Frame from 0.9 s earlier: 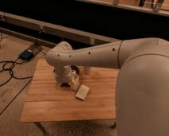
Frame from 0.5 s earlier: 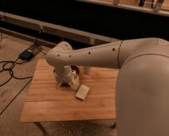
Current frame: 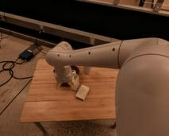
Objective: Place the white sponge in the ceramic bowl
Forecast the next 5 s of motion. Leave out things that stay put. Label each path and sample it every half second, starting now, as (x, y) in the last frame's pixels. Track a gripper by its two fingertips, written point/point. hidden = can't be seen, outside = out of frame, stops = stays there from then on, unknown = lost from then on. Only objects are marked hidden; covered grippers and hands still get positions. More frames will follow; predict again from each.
robot's right gripper: (59, 89)/(75, 87) (59, 89)/(75, 87) (59, 89)/(75, 87) (67, 88)/(82, 87) (69, 88)/(84, 89) (72, 90)/(86, 92) (75, 92)/(89, 94) (76, 93)/(90, 95) (76, 92)/(89, 94) (76, 92)/(89, 94) (80, 92)/(86, 93)

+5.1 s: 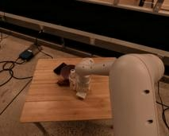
white sponge: (83, 92) (83, 87) (84, 82) (86, 75) (85, 70) (82, 65) (79, 66) (73, 69) (71, 70) (71, 70) (71, 71)
robot's right gripper: (81, 92)/(85, 92) (84, 89)/(85, 89) (84, 83)/(86, 83) (86, 76)/(87, 76) (87, 69)/(88, 69) (82, 66)/(83, 66) (79, 66)/(80, 66) (72, 69)/(73, 69) (68, 70)/(73, 69) (64, 71)/(77, 68) (63, 71)/(78, 67)

